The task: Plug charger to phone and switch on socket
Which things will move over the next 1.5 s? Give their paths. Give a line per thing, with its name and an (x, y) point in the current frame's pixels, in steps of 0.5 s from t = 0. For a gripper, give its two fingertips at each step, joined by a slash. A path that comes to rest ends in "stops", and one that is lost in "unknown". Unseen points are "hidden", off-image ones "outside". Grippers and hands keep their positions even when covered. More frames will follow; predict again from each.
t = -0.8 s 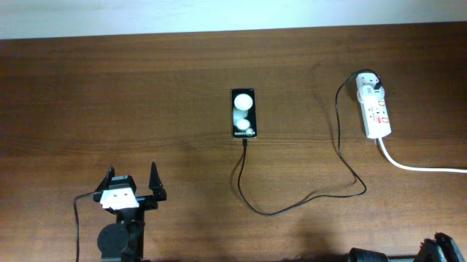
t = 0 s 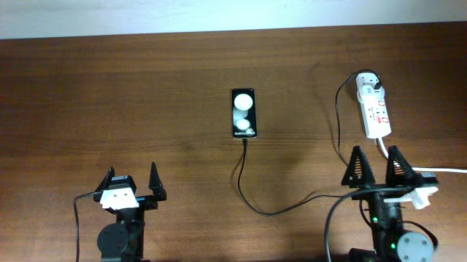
robot's right gripper: (360, 146)/(394, 146) (340, 156)/(368, 162) (332, 156)/(363, 156) (324, 160)/(362, 153)

